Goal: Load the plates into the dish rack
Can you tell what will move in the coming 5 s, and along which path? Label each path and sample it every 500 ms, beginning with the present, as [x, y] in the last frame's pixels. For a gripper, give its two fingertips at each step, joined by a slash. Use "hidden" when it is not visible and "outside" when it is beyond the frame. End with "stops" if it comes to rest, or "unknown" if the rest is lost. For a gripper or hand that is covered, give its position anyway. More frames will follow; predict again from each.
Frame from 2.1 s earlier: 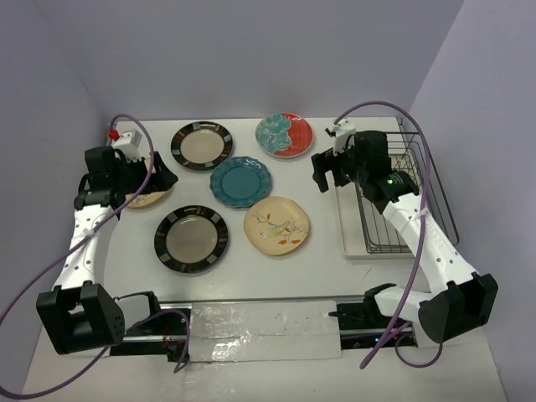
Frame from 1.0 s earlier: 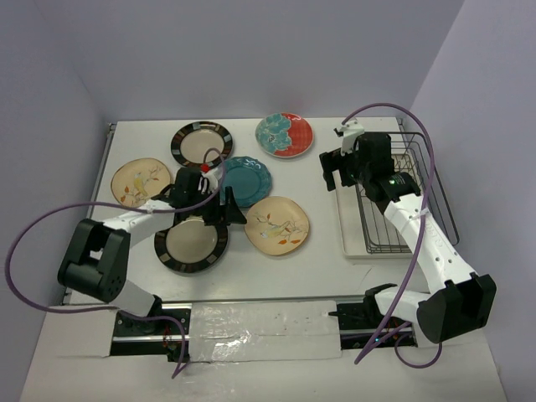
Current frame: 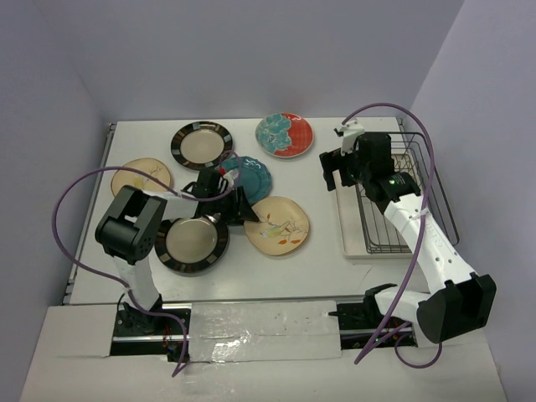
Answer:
beige bird plate: [276, 225] [277, 223] [269, 214] [243, 186] [240, 183] [242, 183] [246, 187] [280, 179] [366, 140] [426, 140] [427, 151]
robot's left gripper: [250, 223]/[259, 220] [256, 224]/[257, 224] [242, 198]/[242, 198] [212, 180]/[213, 180] [213, 187]/[213, 186] [215, 188]/[215, 187] [216, 191]/[217, 188] [197, 172]/[205, 155] [193, 170]/[203, 163] [201, 170]/[213, 170] [201, 169]/[212, 169]
robot's right gripper: [325, 175]/[353, 164] [325, 175]/[353, 164] [324, 169]/[351, 152] [308, 200]/[315, 164] [272, 230]/[264, 198] [257, 215]/[252, 195] [253, 206]/[253, 206] [273, 208]/[273, 205] [372, 142]/[375, 140] [425, 137]/[427, 137] [426, 146]/[428, 146]

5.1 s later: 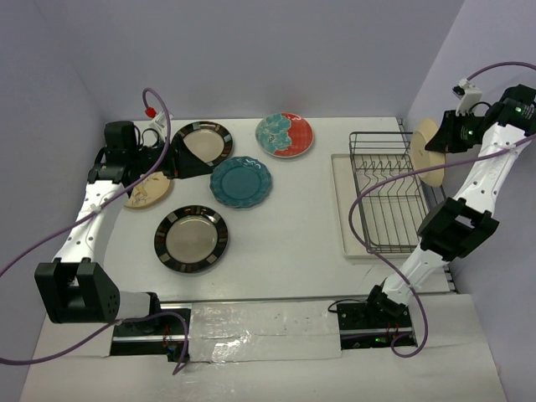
beige bird plate: [427, 153] [425, 159] [426, 163] [429, 168] stops
beige bird plate: [141, 183] [141, 183] [141, 183] [141, 183] [141, 183] [141, 183] [141, 183] [141, 181] [144, 162] [186, 154] [232, 172]
robot's left gripper: [201, 169]/[212, 169] [201, 169]/[212, 168] [201, 169]/[213, 168] [200, 168]/[212, 167] [147, 174]/[166, 164] [125, 221]/[132, 200] [128, 216]/[128, 202] [131, 198]/[131, 198] [123, 188]/[123, 188] [181, 169]/[181, 169] [208, 182]/[208, 182]
robot's right gripper: [427, 147]/[429, 147] [426, 151]/[428, 151] [424, 149]/[434, 150] [428, 149]/[455, 148] [412, 129]/[447, 118] [337, 124]/[366, 106] [313, 139]/[339, 118] [310, 139]/[334, 118] [296, 157]/[314, 130] [258, 199]/[257, 162] [250, 217]/[239, 189]

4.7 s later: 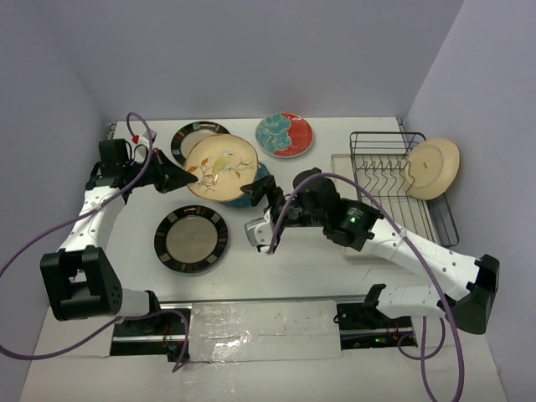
beige bird plate: [222, 168] [238, 175] [240, 177] [269, 180] [388, 141] [417, 141] [420, 148] [419, 156] [418, 161] [416, 167] [416, 167]
robot's left gripper: [197, 178]/[197, 178] [212, 183]/[212, 183] [213, 186]/[213, 184] [186, 166]/[197, 154] [186, 165]/[198, 158] [188, 164]/[199, 158] [189, 165]/[199, 158] [189, 166]/[200, 158] [190, 166]/[200, 158] [183, 166]/[197, 158] [180, 181]/[195, 173]
robot's right gripper: [250, 220]/[241, 188] [251, 214]/[241, 193] [247, 196]/[247, 195] [271, 195]/[271, 191] [391, 133]/[395, 133] [417, 130]/[420, 130] [419, 139]/[422, 139] [419, 145]/[422, 145] [420, 145]/[428, 146] [423, 140]/[453, 141] [410, 118]/[446, 110]

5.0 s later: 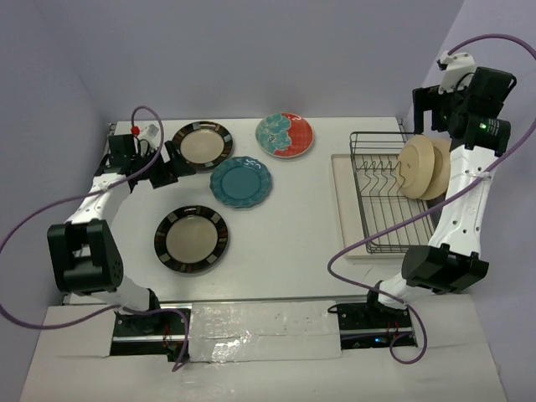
teal scalloped plate: [240, 182] [240, 182] [240, 182] [244, 180] [245, 176] [250, 170] [255, 168] [258, 168] [274, 168] [309, 157] [390, 131]
robot's left gripper: [178, 179]/[195, 171] [199, 192]/[211, 183] [215, 188]/[222, 179] [221, 186]/[222, 185] [222, 183]/[223, 182] [224, 169]/[224, 168] [230, 173]/[230, 173] [232, 174]/[232, 174] [227, 180]/[231, 161] [195, 160]/[208, 149] [197, 163]/[211, 158]
robot's right gripper: [414, 118]/[451, 110] [366, 126]/[397, 113] [360, 128]/[390, 114] [354, 129]/[383, 114] [326, 154]/[347, 128] [288, 216]/[285, 181] [272, 206]/[266, 182] [269, 188]/[268, 184] [275, 200]/[274, 196] [310, 161]/[312, 158] [406, 122]/[410, 122]

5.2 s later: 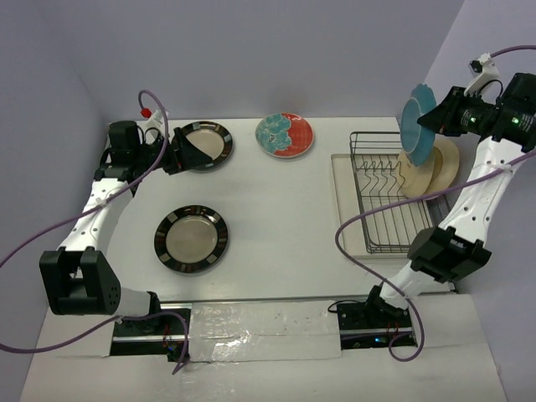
teal scalloped plate: [418, 125] [412, 143] [410, 149] [409, 155] [407, 160] [404, 166] stops
red and teal floral plate: [284, 135] [284, 135] [284, 135] [284, 135] [284, 135] [284, 135] [284, 135] [284, 135] [285, 135] [281, 138] [269, 146]
robot's left gripper: [198, 164]/[212, 159] [200, 166]/[213, 160] [201, 167]/[213, 161] [202, 168]/[214, 162] [202, 169]/[214, 162] [201, 166]/[218, 158] [242, 147]/[259, 134] [259, 153]/[271, 138] [268, 148]/[273, 139] [263, 152]/[263, 152] [247, 155]/[247, 155]
robot's right gripper: [418, 119]/[421, 120] [413, 134]/[415, 135] [410, 141]/[413, 141] [409, 148]/[411, 148] [408, 146]/[422, 148] [424, 123]/[456, 121] [384, 123]/[418, 113] [380, 124]/[414, 113] [360, 141]/[392, 124] [347, 158]/[373, 133] [303, 197]/[309, 162]

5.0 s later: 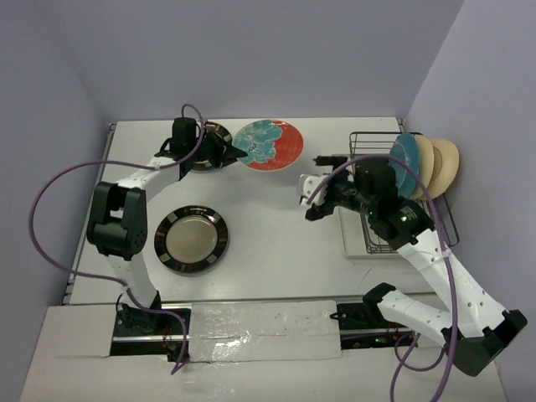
red and teal floral plate: [268, 145] [278, 158] [282, 165] [288, 174] [304, 173] [378, 137] [391, 142] [398, 142] [399, 147] [399, 154] [401, 158]
robot's left gripper: [246, 154]/[246, 154] [252, 162]/[252, 161] [258, 170]/[258, 170] [251, 175]/[259, 153] [204, 145]/[215, 128] [205, 148]/[216, 134] [206, 146]/[215, 133] [207, 148]/[216, 134] stops
robot's right gripper: [306, 194]/[313, 159] [293, 206]/[291, 174] [295, 183]/[295, 170] [298, 191]/[298, 188] [309, 194]/[311, 190] [374, 146]/[378, 145] [389, 146]/[392, 145] [396, 147]/[399, 146] [396, 150]/[400, 149] [397, 156]/[400, 156] [400, 159]/[403, 159]

